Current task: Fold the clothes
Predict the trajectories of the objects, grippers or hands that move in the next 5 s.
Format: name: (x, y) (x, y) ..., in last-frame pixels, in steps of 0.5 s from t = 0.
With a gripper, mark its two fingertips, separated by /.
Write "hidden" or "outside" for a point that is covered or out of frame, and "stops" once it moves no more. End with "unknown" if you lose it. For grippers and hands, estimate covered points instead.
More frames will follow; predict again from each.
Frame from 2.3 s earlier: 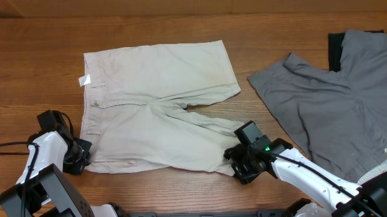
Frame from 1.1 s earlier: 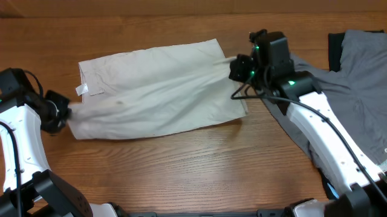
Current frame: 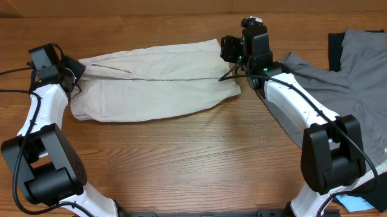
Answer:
beige shorts: (155, 83) (153, 83) (153, 83) (157, 85) (172, 100) (173, 101) (173, 101) (173, 100) (174, 100) stops
robot's left gripper: (70, 77)/(78, 63) (74, 84)/(88, 60) (101, 100)/(123, 82) (98, 101)/(120, 84) (99, 101)/(122, 85) (107, 98)/(130, 83) (107, 99)/(130, 84) (107, 99)/(130, 84) (107, 99)/(130, 84) (111, 76)/(124, 68) (125, 70)/(134, 65)
robot's right gripper: (223, 41)/(238, 44) (236, 75)/(250, 79) (220, 87)/(233, 90) (233, 104)/(233, 104) (243, 130)/(247, 131) (245, 106)/(258, 111) (239, 105)/(251, 110) (242, 102)/(242, 102) (242, 66)/(242, 66) (246, 70)/(246, 70) (246, 65)/(246, 65)

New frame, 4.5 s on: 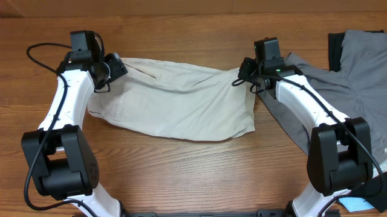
beige shorts: (174, 100) (177, 99) (177, 98) (177, 98) (172, 97) (169, 97) (173, 97) (173, 100) (162, 104) (166, 107) (182, 108)
robot's left gripper: (111, 76)/(124, 68) (125, 70)/(134, 65) (114, 66)/(129, 56) (111, 75)/(131, 63) (84, 81)/(111, 68) (88, 94)/(108, 82) (107, 94)/(116, 88) (112, 100)/(112, 100) (101, 83)/(101, 83) (125, 87)/(125, 86) (148, 84)/(149, 84)
robot's right gripper: (246, 70)/(246, 70) (246, 65)/(246, 65) (246, 74)/(246, 74) (251, 73)/(267, 81) (209, 80)/(224, 83) (182, 108)/(191, 108) (179, 114)/(187, 113) (180, 115)/(187, 114) (172, 123)/(177, 123) (180, 130)/(184, 129) (235, 102)/(241, 103)

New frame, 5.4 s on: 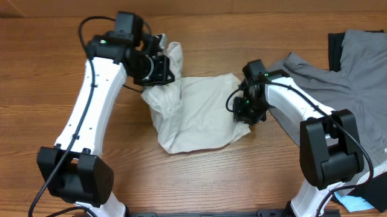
beige shorts: (192, 108) (201, 111) (204, 111) (206, 112) (207, 112) (207, 111) (207, 116) (207, 137) (207, 139) (207, 139) (210, 144)
robot's left gripper: (173, 78)/(173, 78) (200, 89)/(201, 89) (214, 89)/(215, 89) (222, 91)/(233, 92) (202, 77)/(225, 77) (178, 51)/(202, 51) (174, 79)/(197, 79) (158, 112)/(183, 113) (166, 102)/(193, 101) (184, 85)/(206, 93) (195, 117)/(208, 120)
robot's right gripper: (235, 121)/(241, 122) (235, 126)/(241, 126) (235, 126)/(241, 127) (235, 126)/(241, 127) (248, 119)/(258, 122) (225, 97)/(238, 97) (235, 126)/(248, 127) (241, 137)/(256, 139) (246, 118)/(267, 120) (250, 95)/(276, 98) (252, 98)/(278, 101)

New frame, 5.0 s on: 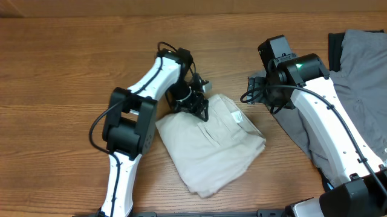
beige shorts: (210, 144) (193, 123) (121, 84) (48, 93) (48, 95) (48, 96) (48, 96) (46, 91) (44, 84) stops
robot's left gripper: (195, 117)/(208, 120) (197, 116)/(198, 116) (86, 74)/(86, 73) (20, 103)/(20, 101) (11, 128)/(20, 100) (47, 97)/(47, 97) (68, 120)/(68, 120) (72, 97)/(74, 95) (78, 82)/(90, 71) (94, 53)/(124, 46) (106, 100)/(139, 97)
robot's right gripper: (252, 98)/(278, 101) (252, 99)/(278, 102) (253, 100)/(278, 103) (253, 100)/(279, 103) (253, 102)/(280, 104) (253, 102)/(280, 105) (254, 102)/(280, 105) (254, 104)/(281, 106) (252, 101)/(281, 105) (235, 69)/(263, 72) (260, 70)/(291, 74)

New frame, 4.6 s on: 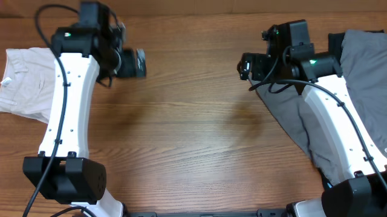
robot's left gripper: (114, 75)/(145, 71) (101, 95)/(136, 93) (83, 119)/(122, 117) (85, 132)/(123, 129) (85, 132)/(123, 129) (85, 132)/(124, 129) (85, 132)/(124, 129) (85, 132)/(124, 130) (96, 136)/(130, 134) (105, 127)/(137, 128) (105, 127)/(138, 128)
robot's right gripper: (239, 69)/(268, 71) (265, 74)/(296, 77) (282, 109)/(317, 112) (280, 114)/(314, 117) (284, 121)/(318, 122) (277, 121)/(308, 120) stops

